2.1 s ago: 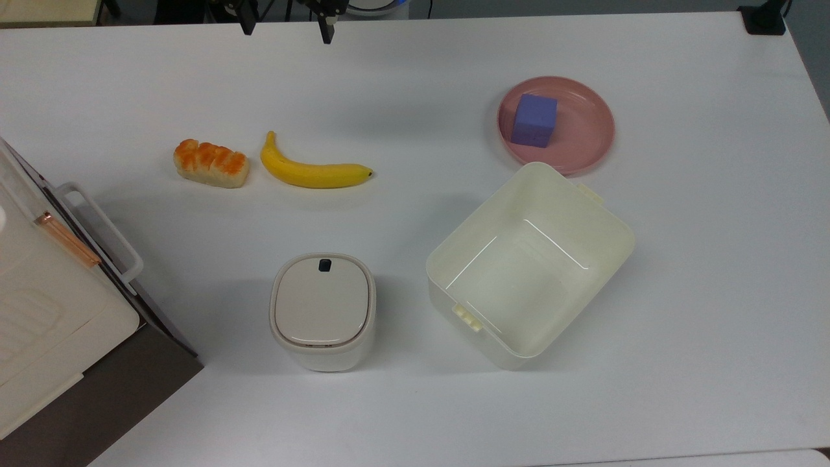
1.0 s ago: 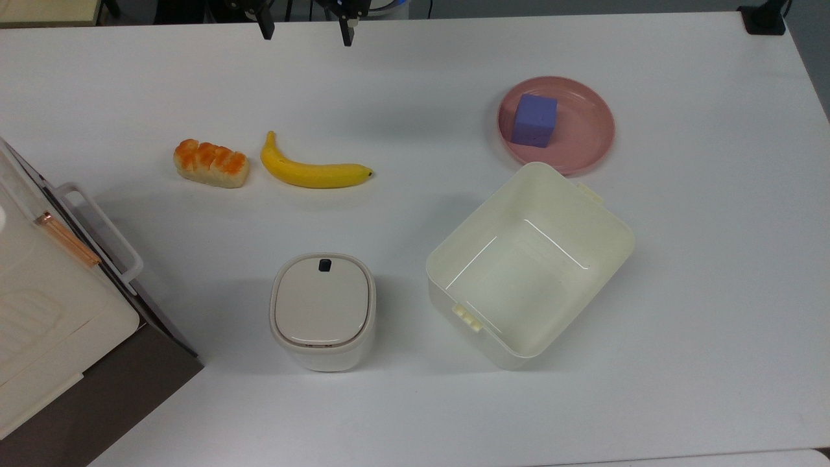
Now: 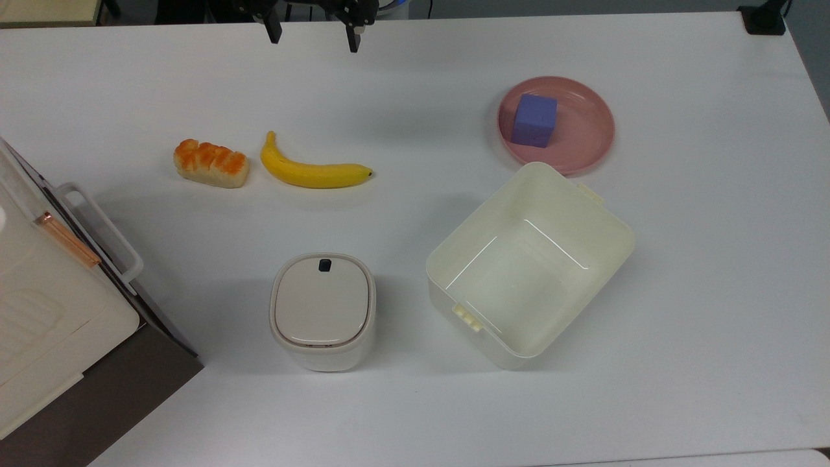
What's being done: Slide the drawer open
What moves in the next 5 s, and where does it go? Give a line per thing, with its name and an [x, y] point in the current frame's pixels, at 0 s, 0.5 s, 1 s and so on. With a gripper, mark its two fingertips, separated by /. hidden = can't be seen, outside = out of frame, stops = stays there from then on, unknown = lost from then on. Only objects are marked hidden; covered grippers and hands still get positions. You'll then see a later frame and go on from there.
gripper: [279, 39]/[351, 47] [278, 39]/[350, 48] [230, 64]/[301, 79] [132, 92]/[208, 105] [91, 141]/[170, 153] [80, 171]/[155, 180] [61, 185]/[134, 195] [51, 183]/[124, 196] [54, 186]/[126, 198] [61, 191]/[132, 205] [87, 210]/[157, 224]

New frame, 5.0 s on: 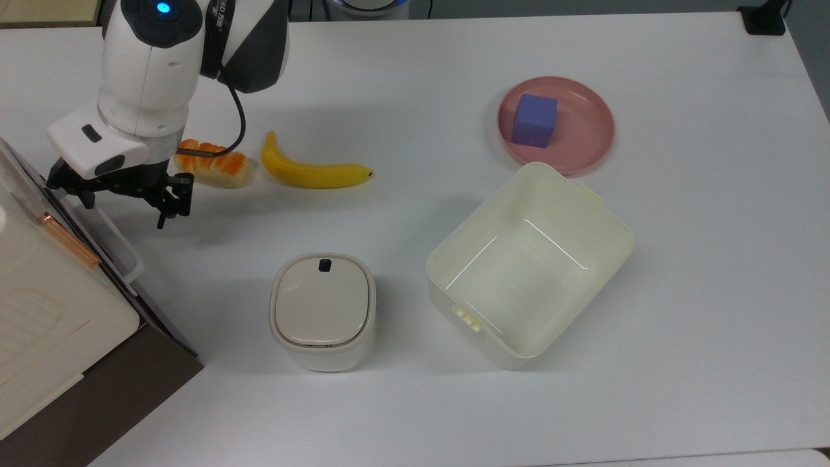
gripper: [86, 209]/[156, 223] [79, 211]/[151, 227] [72, 213]/[145, 229] [73, 217]/[145, 233] [73, 217]/[145, 233] [72, 216]/[144, 231] [67, 198]/[140, 215] [73, 198]/[145, 215] [79, 202]/[150, 218] [81, 212]/[150, 233] [82, 214]/[151, 236]

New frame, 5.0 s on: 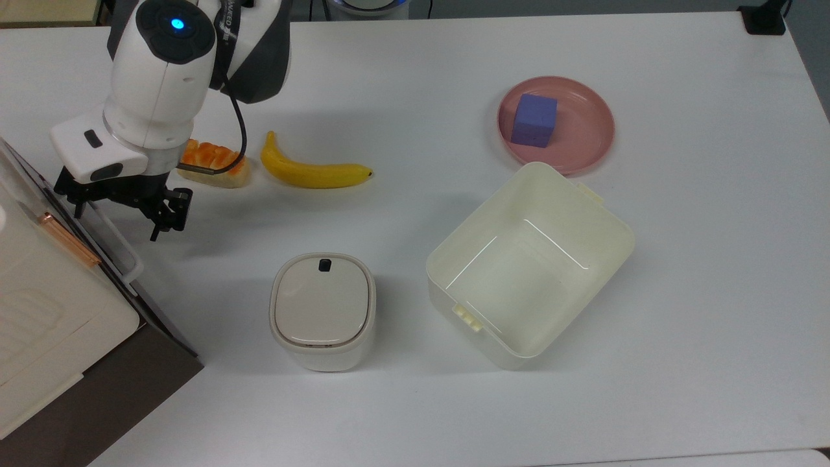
wooden drawer with white handle: [36, 271] [45, 266] [53, 261] [68, 252] [89, 240] [104, 231] [116, 225] [125, 219] [135, 213] stops
gripper: [82, 214]/[151, 236] [97, 218]/[164, 237] [104, 218]/[171, 237] [119, 214]/[185, 232] [158, 205]/[223, 221] [174, 201]/[238, 215] [192, 198]/[256, 211] [202, 195]/[265, 208] [217, 193]/[281, 207] [210, 180]/[275, 197] [217, 123]/[285, 142]

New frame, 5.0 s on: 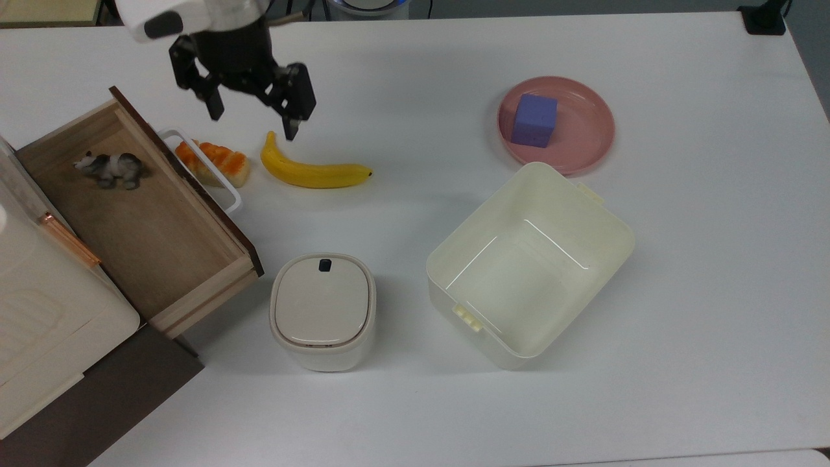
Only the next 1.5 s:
gripper: [219, 118]/[286, 137] [243, 31]/[312, 47] [234, 28]/[302, 46] [236, 28]/[305, 46]

